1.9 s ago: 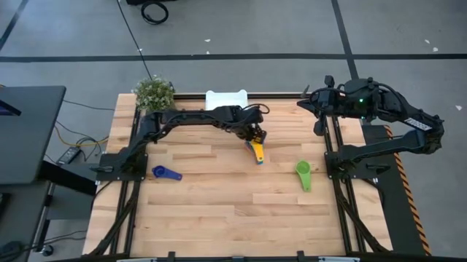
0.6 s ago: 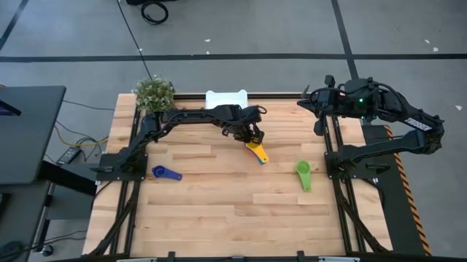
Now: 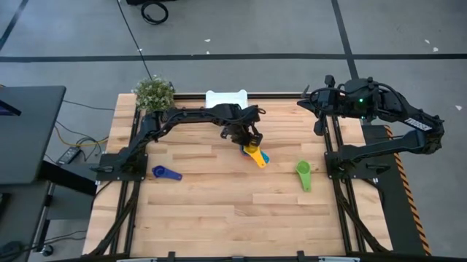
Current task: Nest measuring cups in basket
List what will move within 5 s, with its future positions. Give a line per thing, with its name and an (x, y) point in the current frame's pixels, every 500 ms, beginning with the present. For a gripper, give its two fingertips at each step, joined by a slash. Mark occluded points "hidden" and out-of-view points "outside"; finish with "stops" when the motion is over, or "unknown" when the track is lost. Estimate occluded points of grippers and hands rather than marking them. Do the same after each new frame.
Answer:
yellow measuring cup: (254, 154) (253, 155) (250, 156) stops
robot's left gripper: (246, 146)/(249, 147) (244, 149)/(245, 149) (240, 148)/(242, 149) (240, 149)/(242, 149) (237, 148)/(237, 148) (234, 149)/(234, 149) (236, 146)/(237, 146) (236, 147)/(236, 147) (234, 147)/(239, 148) (243, 146)/(244, 146) (252, 140)/(252, 140)
robot's right gripper: (297, 103)/(297, 103) (297, 104)/(297, 103) (297, 104)/(297, 103) (297, 104)/(297, 103) (297, 104)/(297, 103) (297, 104)/(297, 103) (297, 104)/(297, 103) (297, 104)/(297, 103) (297, 104)/(297, 103) (298, 105)/(298, 105) (308, 120)/(308, 120)

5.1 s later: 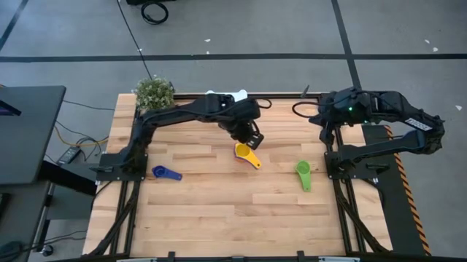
green measuring cup: (304, 175) (304, 175) (304, 175) (304, 175) (304, 175) (304, 175) (294, 177) (287, 167) (263, 150) (252, 151) (249, 152)
robot's left gripper: (249, 140)/(249, 140) (232, 147)/(232, 147) (211, 142)/(211, 142) (201, 135)/(201, 135) stops
robot's right gripper: (309, 121)/(309, 121) (311, 128)/(312, 127) (311, 143)/(313, 139) (306, 153)/(310, 150) (302, 163)/(306, 159) (306, 165)/(309, 162) (296, 165)/(297, 165) (289, 155)/(289, 155) (259, 136)/(259, 135) (245, 140)/(245, 139) (241, 140)/(241, 140)

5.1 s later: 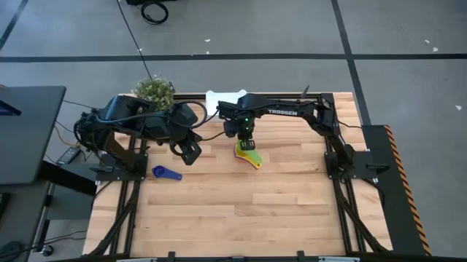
robot's left gripper: (201, 138)/(201, 139) (201, 138)/(201, 139) (201, 138)/(201, 139) (200, 140)/(201, 140) (185, 116)/(186, 116) (152, 111)/(152, 111) (145, 138)/(145, 138) (148, 168)/(149, 169) (155, 170)/(158, 172) (157, 168)/(161, 171) (155, 173)/(160, 175)
robot's right gripper: (242, 141)/(242, 140) (242, 142)/(242, 141) (242, 143)/(241, 140) (245, 134)/(244, 133) (261, 119)/(261, 118) (266, 118)/(266, 117) (273, 122)/(273, 121) stops

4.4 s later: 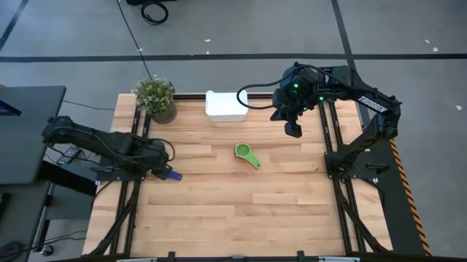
dark blue measuring cup: (166, 173) (166, 173) (166, 173) (166, 173) (165, 170) (171, 172) (184, 179) (186, 186) stops
robot's left gripper: (157, 167)/(161, 170) (157, 171)/(161, 174) (157, 176)/(161, 179) (156, 175)/(160, 178) (157, 176)/(159, 178) (166, 178)/(166, 178) (178, 178)/(178, 178) (185, 189)/(186, 190) (180, 194)/(184, 196) (184, 197)/(187, 199) (185, 195)/(188, 198)

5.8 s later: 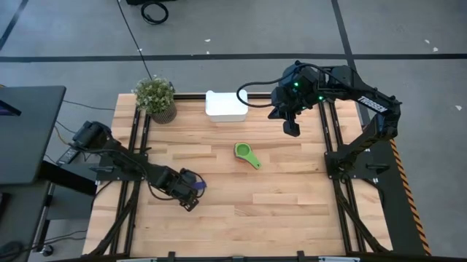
dark blue measuring cup: (191, 188) (210, 172) (228, 156) (245, 144) (253, 154) (251, 155) (249, 157) (248, 158) (248, 157) (248, 157) hidden
robot's left gripper: (187, 194)/(187, 195) (195, 179)/(195, 180) (212, 153)/(212, 154) (237, 144)/(236, 144) (245, 151)/(245, 151) (242, 154)/(242, 155) (241, 153)/(240, 155) (234, 153)/(234, 156) (230, 172)/(230, 172) (242, 174)/(243, 174) (245, 170)/(245, 170)
robot's right gripper: (269, 119)/(269, 118) (275, 120)/(275, 119) (288, 111)/(288, 111) (289, 111)/(289, 111) (289, 111)/(289, 111) (289, 111)/(289, 111) (289, 111)/(289, 111) (290, 112)/(290, 112) (298, 121)/(298, 121) (298, 130)/(299, 130) (289, 139)/(289, 139)

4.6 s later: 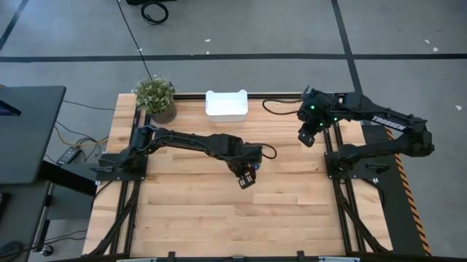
robot's left gripper: (245, 171)/(245, 172) (246, 171)/(246, 171) (249, 167)/(249, 167) (246, 170)/(246, 171) (239, 162)/(239, 162) (228, 159)/(228, 159) (226, 162)/(226, 162) (226, 158)/(226, 159) (231, 149)/(232, 155) (241, 144)/(242, 152) (241, 147)/(241, 155)
robot's right gripper: (298, 133)/(298, 133) (288, 140)/(288, 140) (285, 143)/(285, 143) (285, 143)/(285, 143) (283, 132)/(283, 132) (284, 128)/(284, 128) (291, 140)/(291, 140) (290, 140)/(290, 140) (291, 138)/(291, 138) stops

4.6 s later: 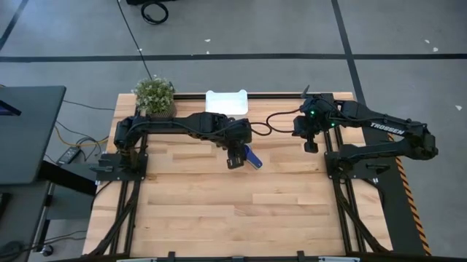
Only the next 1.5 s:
robot's left gripper: (241, 144)/(242, 152) (241, 147)/(241, 155) (241, 149)/(241, 157) (238, 153)/(238, 161)

